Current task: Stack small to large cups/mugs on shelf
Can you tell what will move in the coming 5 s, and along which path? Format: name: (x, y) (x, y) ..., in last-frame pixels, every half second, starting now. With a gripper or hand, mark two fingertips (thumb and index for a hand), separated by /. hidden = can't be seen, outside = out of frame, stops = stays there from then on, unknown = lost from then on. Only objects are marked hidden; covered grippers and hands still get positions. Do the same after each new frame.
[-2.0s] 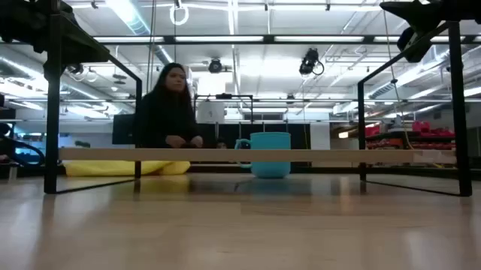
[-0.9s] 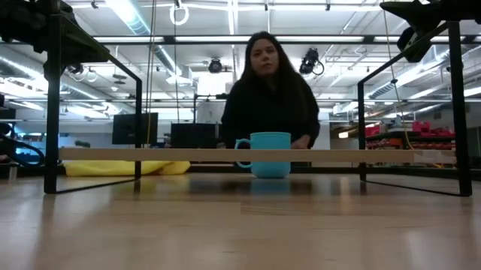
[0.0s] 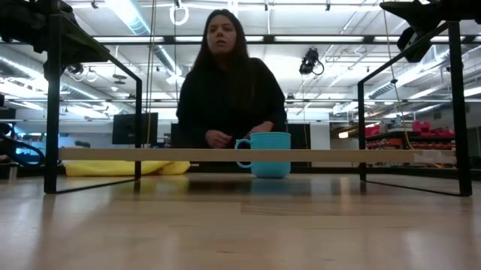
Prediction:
hand on the left: (231, 137)/(227, 144) (270, 130)/(270, 135) outside outside outside outside outside outside outside outside outside
robot's left gripper: (108, 58)/(109, 52) (111, 45)/(112, 38) (113, 24)/(113, 16) (113, 16)/(112, 8) (113, 16)/(112, 8) (113, 18)/(112, 10) (113, 19)/(113, 12) (112, 36)/(113, 29) stops
robot's right gripper: outside/(380, 8) outside/(380, 8) outside/(380, 4) outside outside outside/(368, 1) (312, 79)/(318, 82) (285, 116)/(292, 119) (280, 134)/(287, 136) (278, 139)/(284, 141) (282, 144)/(282, 144)

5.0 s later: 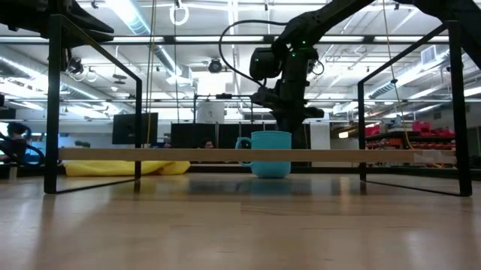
blue plastic mug: (268, 154) (268, 140) (285, 80) (299, 29) (300, 23) (294, 44) (322, 69) (286, 111) (283, 121) (282, 125) (282, 126)
robot's left gripper: (112, 37)/(113, 31) (112, 37)/(113, 32) (112, 37)/(112, 32) (112, 37)/(113, 33) (112, 37)/(113, 33) (112, 38)/(112, 34) (112, 38)/(112, 34) (112, 38)/(112, 35) (112, 40)/(112, 38) (109, 9)/(107, 3) (88, 14)/(88, 11)
robot's right gripper: (282, 144)/(282, 144) (282, 129)/(282, 129) (303, 85)/(303, 85) (313, 19)/(313, 19) (315, 35)/(315, 35) (287, 50)/(287, 50) (284, 69)/(284, 69) (261, 102)/(261, 102) (262, 110)/(259, 113) (255, 47)/(248, 64) outside

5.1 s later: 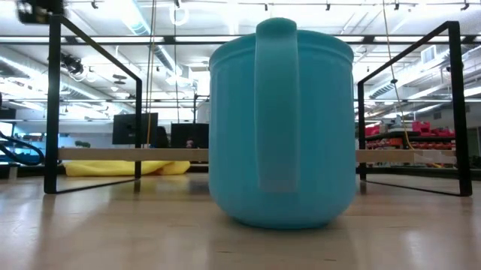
clear glass mug: hidden hidden hidden hidden hidden hidden hidden hidden hidden (167, 28) (174, 86)
robot's left gripper: (63, 18)/(63, 16) outside outside outside outside outside outside outside outside (174, 35)/(174, 35) (187, 89)/(187, 89)

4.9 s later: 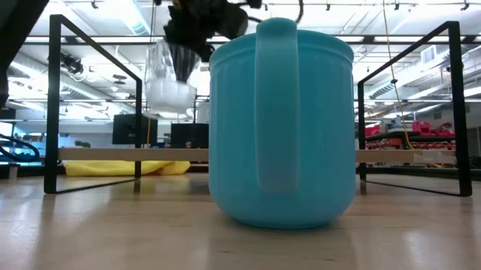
blue plastic mug: (282, 126) (282, 126) (282, 126) (282, 126) (282, 126) (282, 126) (282, 126) (282, 126) (282, 126) (283, 127) (289, 115)
clear glass mug: (171, 79) (184, 113) stops
robot's left gripper: (183, 82)/(183, 82) (194, 107)/(194, 107) (192, 108)/(192, 107) (185, 97)/(184, 95) (160, 41)/(160, 37) outside outside outside outside outside outside
robot's right gripper: outside outside outside outside outside outside (300, 27)/(298, 45) (286, 47)/(284, 65) (286, 87)/(284, 100) (280, 122)/(279, 130) (278, 118)/(278, 121)

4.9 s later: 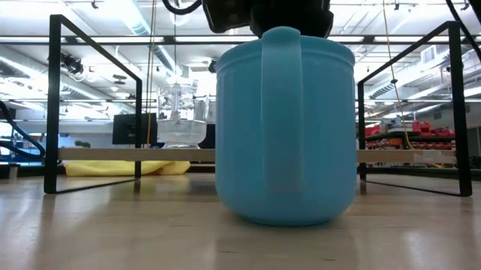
blue plastic mug: (286, 129) (303, 61) (286, 54) (267, 76) (262, 97) (260, 111) stops
hand on the left: outside outside outside outside outside outside outside (25, 140)/(23, 145) (63, 119)/(64, 123) (123, 96)/(127, 99) (156, 94)/(160, 96)
hand on the right: outside outside outside outside outside outside outside outside outside (134, 138)/(136, 142) (155, 141)/(157, 145)
robot's left gripper: outside outside outside outside outside outside outside outside outside outside (29, 0)/outside
robot's right gripper: (278, 117)/(278, 122) (301, 93)/(301, 93) (279, 49)/(279, 49) (260, 70)/(260, 70) (263, 103)/(263, 103) (255, 103)/(255, 104) (256, 103)/(255, 103) (255, 102)/(255, 104) (267, 58)/(267, 63) outside outside

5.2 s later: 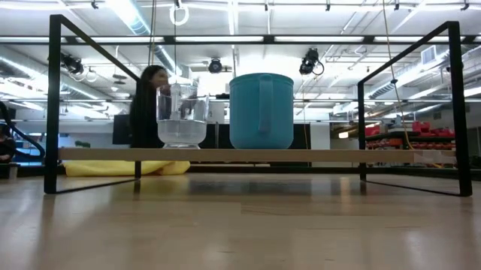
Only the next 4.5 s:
tall pink tumbler: hidden hidden hidden hidden hidden (472, 4) (397, 5) (342, 25) (355, 53) (351, 71)
hand on the left: outside outside outside (349, 73)/(354, 76) (414, 64)/(421, 69) outside outside outside outside outside
hand on the right: outside (229, 134)/(232, 140) outside (337, 135)/(340, 140) (392, 137)/(394, 143) outside outside outside outside outside
robot's left gripper: outside outside outside (54, 15)/(54, 13) (57, 16)/(57, 12) (58, 15)/(57, 9) (66, 16)/(65, 10) (70, 17)/(70, 16) (77, 22)/(77, 21) (79, 23)/(79, 20)
robot's right gripper: outside outside outside outside outside outside outside (338, 7)/(338, 7) (355, 48)/(355, 48) (345, 63)/(345, 63)

